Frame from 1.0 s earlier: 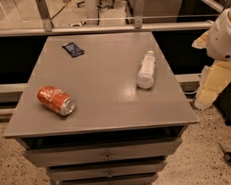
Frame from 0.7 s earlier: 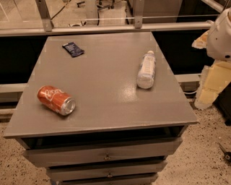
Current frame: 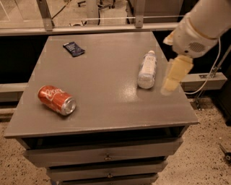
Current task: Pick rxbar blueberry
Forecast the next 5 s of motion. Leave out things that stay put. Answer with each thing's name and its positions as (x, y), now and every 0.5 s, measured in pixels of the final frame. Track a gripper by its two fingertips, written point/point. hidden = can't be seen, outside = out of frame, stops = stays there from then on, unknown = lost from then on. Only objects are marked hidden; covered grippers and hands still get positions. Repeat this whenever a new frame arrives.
dark blue rxbar blueberry bar: (74, 50) (74, 50) (74, 50) (74, 50) (74, 50) (74, 50) (74, 50) (74, 50) (73, 50) (72, 47) (71, 45)
robot gripper: (165, 93)/(165, 42) (138, 80)/(143, 35) (122, 70)/(133, 32) (110, 67)/(123, 32) (93, 62)/(108, 32) (76, 58)/(93, 33) (65, 59)/(82, 35) (64, 58)/(79, 38) (66, 56)/(76, 42) (67, 52)/(75, 42) (68, 49)/(73, 41)

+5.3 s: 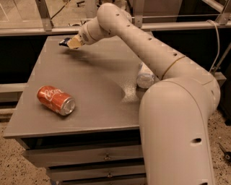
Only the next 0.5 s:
dark blue rxbar blueberry bar: (70, 43) (71, 35)
robot gripper: (69, 46)/(72, 40) (71, 38)/(74, 33)

